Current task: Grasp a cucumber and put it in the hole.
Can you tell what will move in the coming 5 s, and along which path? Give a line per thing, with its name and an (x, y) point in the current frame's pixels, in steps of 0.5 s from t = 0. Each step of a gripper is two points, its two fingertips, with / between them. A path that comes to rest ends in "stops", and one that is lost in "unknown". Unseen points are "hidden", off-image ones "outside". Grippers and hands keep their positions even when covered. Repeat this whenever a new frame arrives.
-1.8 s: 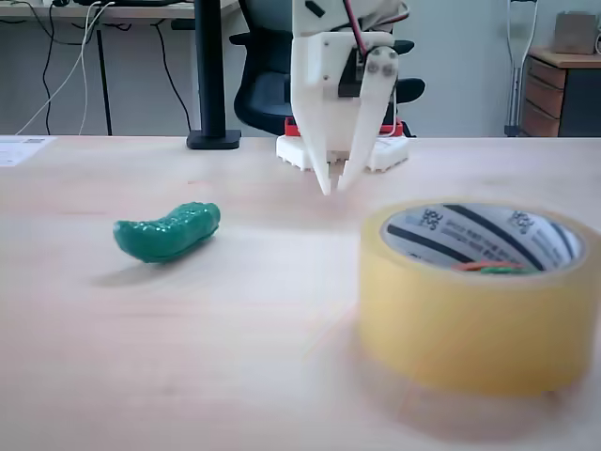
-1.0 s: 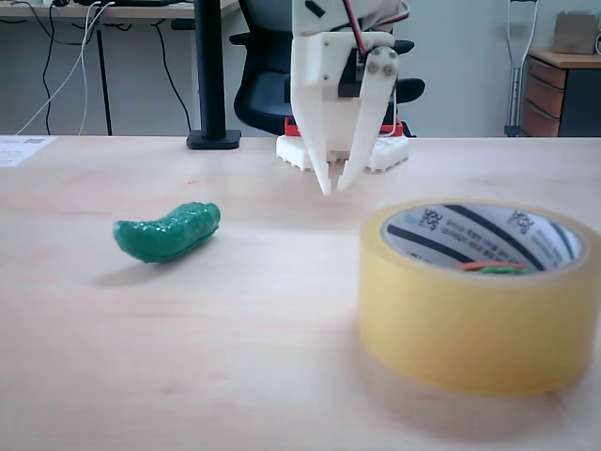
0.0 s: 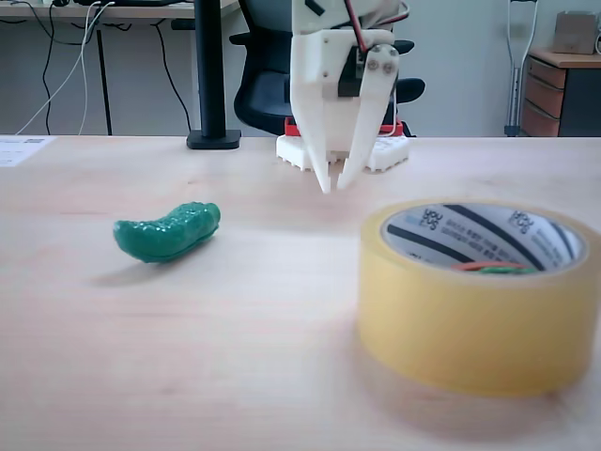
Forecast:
green toy cucumber: (168, 234) (168, 234) (168, 234) (168, 234) (168, 234) (175, 235) (201, 242) (199, 242) (250, 212) (246, 209) (246, 209)
gripper: (326, 189)/(326, 189) (313, 109)/(313, 109) (232, 42)/(236, 42) (141, 75)/(147, 75) (185, 157)/(277, 172) (171, 201)/(273, 222) (155, 256)/(240, 280) (153, 264)/(197, 277) (163, 250)/(173, 253) (153, 225)/(171, 229) (170, 134)/(215, 141)

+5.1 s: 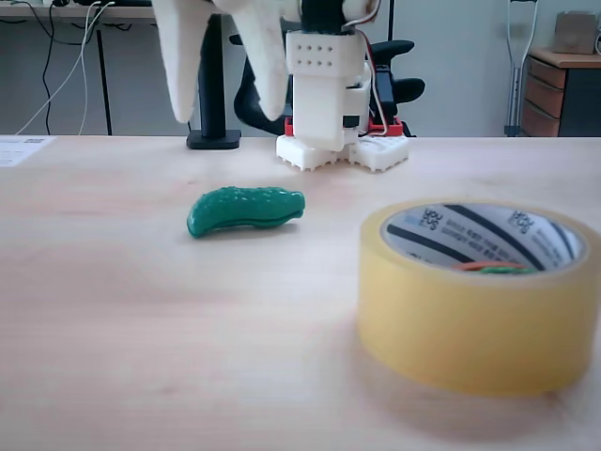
green toy cucumber: (246, 209) (246, 209) (246, 209) (244, 208) (243, 207) (241, 206) (215, 152) (199, 63) (308, 21) (403, 36) (475, 82)
gripper: (186, 129)/(234, 137) (246, 138)/(283, 156) (263, 169)/(304, 200) (248, 199)/(276, 229) (248, 209)/(258, 220) (245, 212)/(251, 219) (227, 176)/(234, 182) (208, 100)/(218, 103) (305, 68)/(322, 68) (389, 84)/(412, 82) (453, 142)/(480, 138)

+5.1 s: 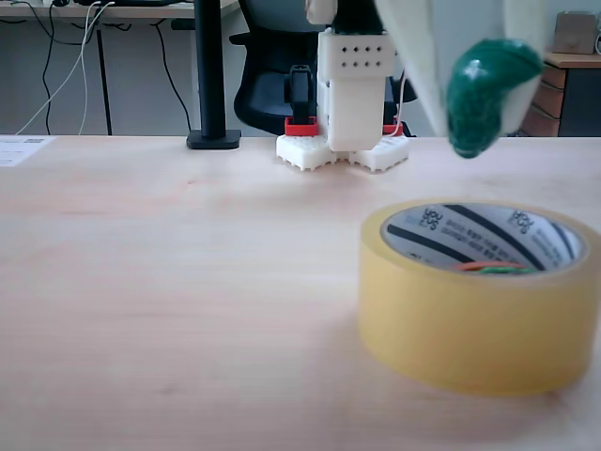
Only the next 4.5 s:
green toy cucumber: (488, 92) (434, 240) (451, 276) stops
gripper: (456, 149)/(483, 145) (457, 148)/outside (449, 133)/outside (433, 62)/(594, 27) (357, 61)/(433, 44) (344, 84)/(372, 77) (331, 125)/(331, 125) (330, 184)/(331, 184) (330, 191)/(331, 191) (330, 191)/(331, 191)

